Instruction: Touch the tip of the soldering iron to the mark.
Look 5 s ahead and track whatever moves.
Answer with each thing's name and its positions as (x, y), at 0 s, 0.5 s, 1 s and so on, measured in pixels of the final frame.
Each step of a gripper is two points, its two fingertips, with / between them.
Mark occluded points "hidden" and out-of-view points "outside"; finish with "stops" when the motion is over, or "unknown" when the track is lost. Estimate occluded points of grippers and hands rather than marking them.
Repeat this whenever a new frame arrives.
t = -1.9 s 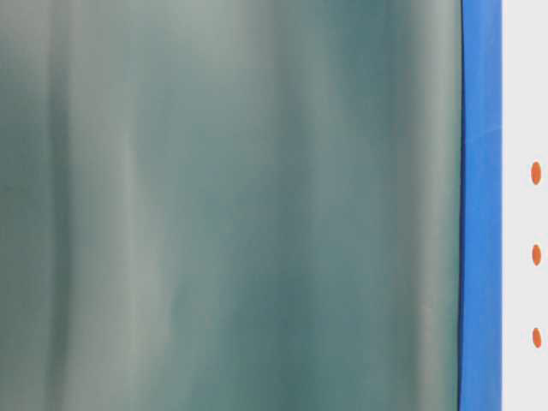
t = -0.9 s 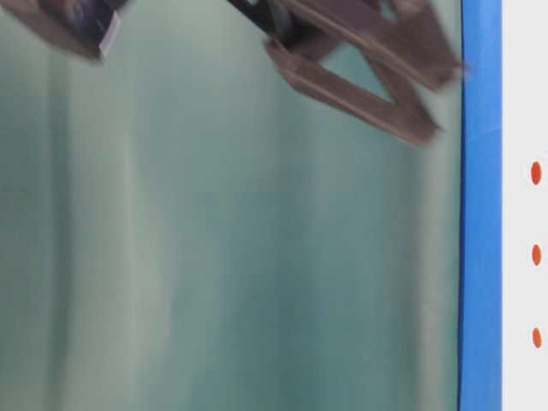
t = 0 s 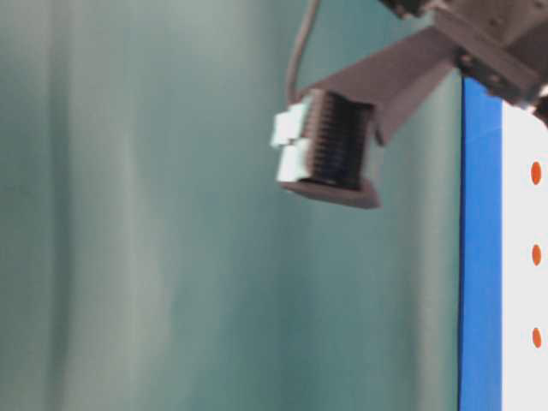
red soldering iron: hidden hidden hidden hidden (461, 214) (449, 212) (391, 205) (358, 200) (367, 181) (383, 144) (386, 136)
black robot gripper: outside outside outside outside (479, 180)/(497, 168) (464, 182)/(482, 171) (403, 184)/(414, 176) (369, 183)/(377, 178) (376, 163)/(384, 158) (390, 123)/(397, 117) (393, 115)/(401, 109)

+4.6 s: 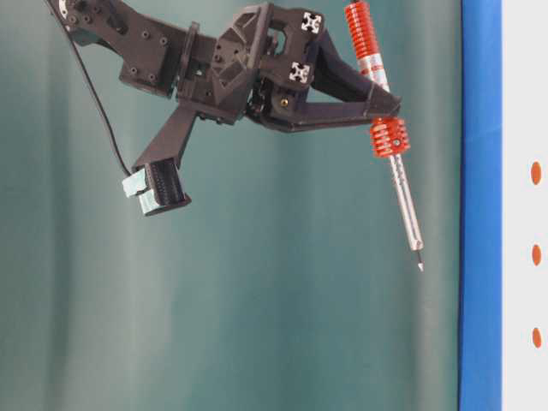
red soldering iron: (387, 132) (385, 138) (386, 138) (398, 138) (442, 169) (475, 192) (488, 196) (501, 200) (506, 202) (493, 199) (430, 196)
black robot gripper: (393, 110)/(401, 104) (393, 116)/(401, 110) (394, 116)/(402, 110) (405, 117)/(413, 112) (449, 148)/(457, 143) (483, 170)/(491, 166) (497, 174)/(504, 169) (510, 178)/(518, 173) (515, 179)/(523, 174) (501, 177)/(509, 172) (437, 174)/(445, 168)

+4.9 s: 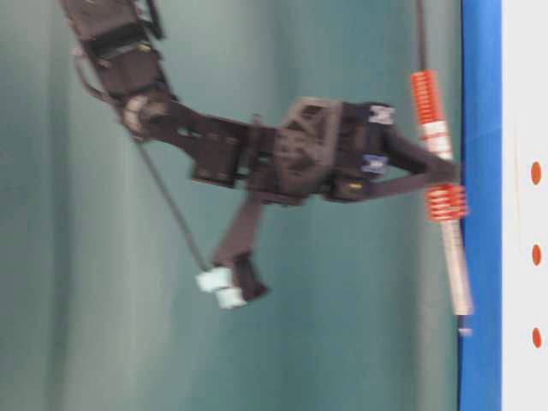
red soldering iron: (445, 198) (371, 191) (382, 147) (390, 104) (393, 89) (425, 100) (456, 109) (474, 114) (492, 119) (499, 122) (491, 123)
black robot gripper: (452, 175)/(460, 170) (380, 170)/(387, 164) (389, 126)/(396, 121) (398, 81)/(404, 76) (401, 65)/(408, 59) (431, 76)/(438, 70) (462, 86)/(469, 80) (480, 90)/(488, 85) (498, 95)/(506, 90) (506, 97)/(514, 92) (499, 99)/(506, 94)

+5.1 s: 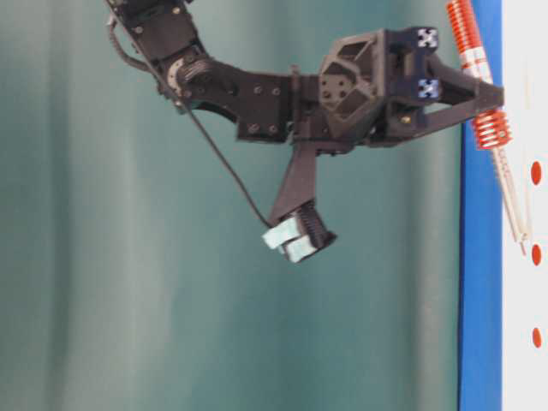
red soldering iron: (489, 123) (362, 137) (363, 106) (368, 49) (370, 36) (377, 37) (448, 39) (486, 35) (490, 35) stops
black robot gripper: (497, 100)/(504, 95) (370, 115)/(376, 110) (370, 85)/(377, 79) (374, 25)/(381, 19) (376, 11)/(383, 5) (383, 11)/(390, 5) (453, 14)/(461, 8) (492, 10)/(500, 4) (496, 9)/(504, 3) stops

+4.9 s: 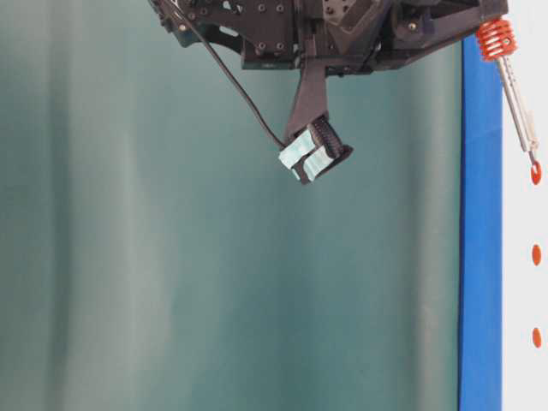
red soldering iron: (494, 35) (494, 35) (428, 42) (391, 40) (416, 38) (462, 50) (483, 95) (489, 195) hidden hidden hidden
black robot gripper: (500, 9)/(508, 3) (500, 9)/(508, 3) (435, 17)/(442, 11) (399, 14)/(407, 10) (404, 3)/(413, 0) outside outside (512, 195)/(533, 188) outside outside outside

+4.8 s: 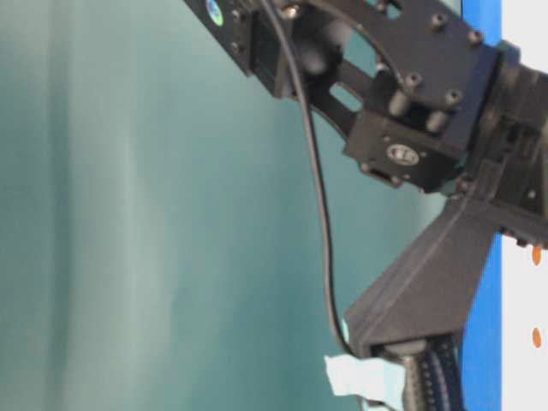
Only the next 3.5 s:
black robot gripper: outside outside outside outside (452, 182)/(495, 174) (376, 157)/(410, 147) (330, 141)/(358, 131) outside

